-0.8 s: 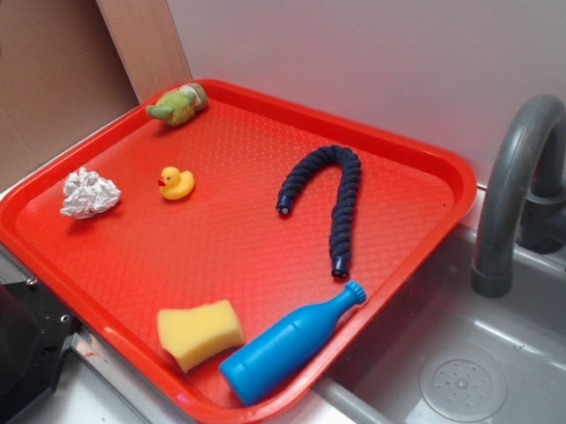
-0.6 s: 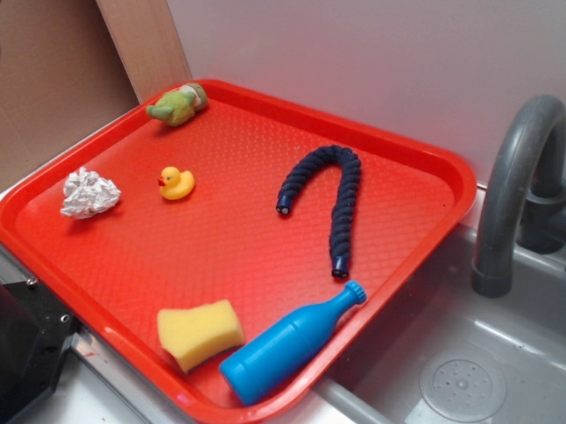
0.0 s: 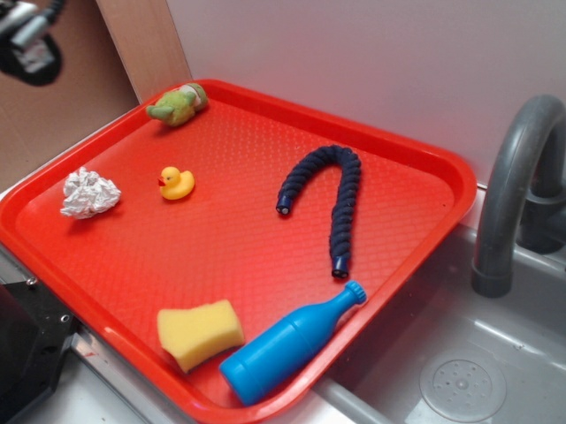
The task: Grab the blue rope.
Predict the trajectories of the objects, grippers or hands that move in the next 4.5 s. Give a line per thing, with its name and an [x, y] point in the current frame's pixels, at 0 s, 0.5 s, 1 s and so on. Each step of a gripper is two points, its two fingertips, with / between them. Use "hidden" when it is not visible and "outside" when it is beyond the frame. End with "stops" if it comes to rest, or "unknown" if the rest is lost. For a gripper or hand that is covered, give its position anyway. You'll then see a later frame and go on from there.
dark blue rope: [333, 193] [333, 193] [333, 193] [333, 193] [333, 193] [331, 193] [329, 194] [308, 168] [275, 124] [249, 88]
robot's right gripper: [5, 56]/[43, 70] [118, 88]/[187, 92] [216, 128]/[288, 129] [266, 174]/[337, 177] [305, 199]/[375, 201] [312, 210]/[380, 212] [321, 215]/[365, 217] [319, 212]/[345, 221] [274, 112]/[297, 120] [197, 30]/[220, 36]

